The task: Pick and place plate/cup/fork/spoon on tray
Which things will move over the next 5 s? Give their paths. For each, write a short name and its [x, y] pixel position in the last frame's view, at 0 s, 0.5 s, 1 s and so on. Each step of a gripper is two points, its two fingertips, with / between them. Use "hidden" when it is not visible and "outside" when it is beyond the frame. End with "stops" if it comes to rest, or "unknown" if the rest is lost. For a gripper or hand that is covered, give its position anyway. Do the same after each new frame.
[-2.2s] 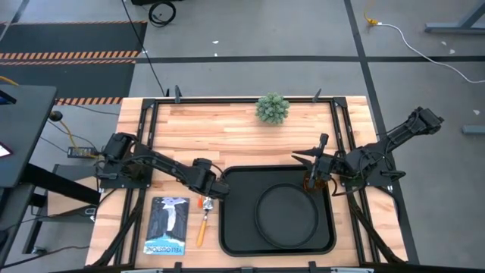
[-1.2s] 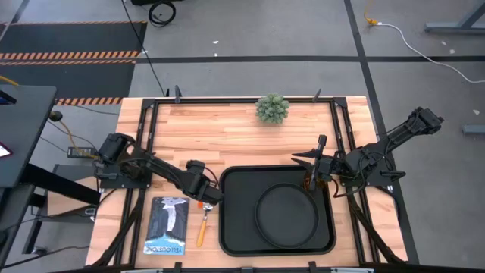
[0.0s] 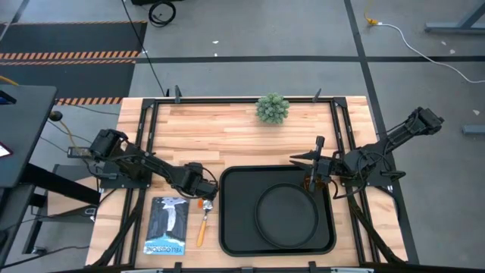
fork with orange handle: [203, 188] [203, 188] [201, 187] [218, 195] [235, 203] [246, 208] [248, 208] stops
robot's left gripper: [198, 186]/[204, 187] [200, 187]/[202, 187] [201, 186]/[202, 186] [217, 183]/[218, 183] [242, 197]/[243, 197] [248, 207]/[249, 207] [249, 206]/[251, 206] [249, 207]/[251, 208] [244, 216]/[245, 218] [240, 227]/[240, 228] [241, 226]/[240, 227]

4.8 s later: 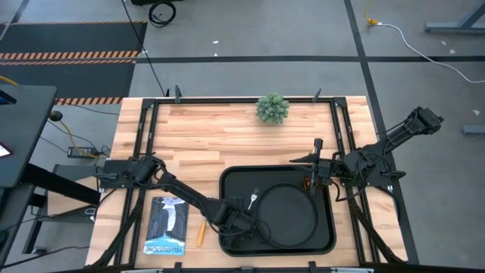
robot's left gripper: [240, 226]/[240, 227] [245, 228]/[245, 229] [249, 228]/[249, 229] [252, 227]/[253, 228] [250, 218]/[250, 219] [250, 217]/[250, 218] [252, 219]/[253, 219] [248, 226]/[248, 226] [251, 226]/[251, 227] [242, 230]/[242, 231] [216, 223]/[216, 224]

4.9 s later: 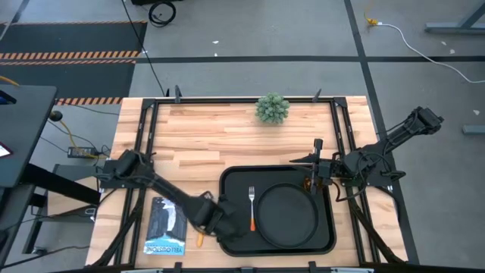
spoon with yellow-orange handle: [204, 221] [204, 221] [204, 221] [204, 221] [204, 221] [204, 221] [207, 221] [210, 215] [212, 208] [218, 203] [228, 204]
robot's left gripper: [221, 219]/[221, 219] [195, 221]/[195, 221] [195, 219]/[199, 220] [202, 216]/[209, 217] [202, 218]/[208, 219] [204, 218]/[211, 219] [205, 219]/[209, 220] [207, 218]/[209, 219] [206, 211]/[208, 212] [234, 196]/[236, 196] [241, 199]/[242, 199]

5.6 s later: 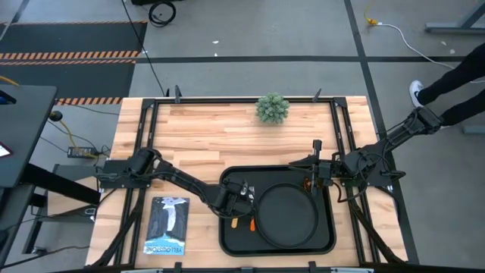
robot's left gripper: [239, 200]/[243, 201] [236, 203]/[240, 206] [235, 215]/[237, 217] [239, 221]/[241, 224] [241, 216]/[242, 218] [249, 194]/[250, 195] [247, 194]/[248, 196] [246, 195]/[247, 197] [249, 204]/[250, 206] [250, 219]/[251, 221] [254, 212]/[255, 213]

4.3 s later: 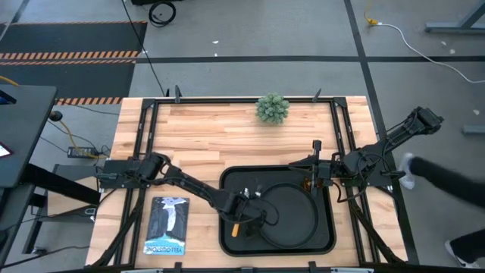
robot's left gripper: [251, 217]/[251, 219] [253, 214]/[254, 216] [253, 217]/[253, 218] [251, 222]/[252, 224] [253, 224]/[253, 226] [254, 221]/[255, 223] [258, 218]/[258, 220] [259, 210]/[260, 212] [259, 201]/[260, 202] [258, 191]/[259, 193] [256, 191]/[257, 193]

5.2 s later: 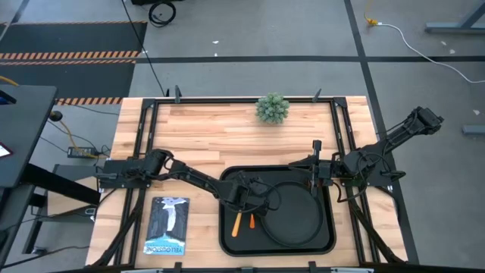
robot's left gripper: [257, 191]/[258, 192] [255, 179]/[256, 181] [254, 179]/[255, 180] [253, 185]/[254, 186] [252, 186]/[253, 187] [249, 183]/[250, 184] [245, 186]/[246, 188] [241, 188]/[242, 189] [241, 213]/[241, 213] [242, 215]/[243, 216] [241, 216]/[244, 220]

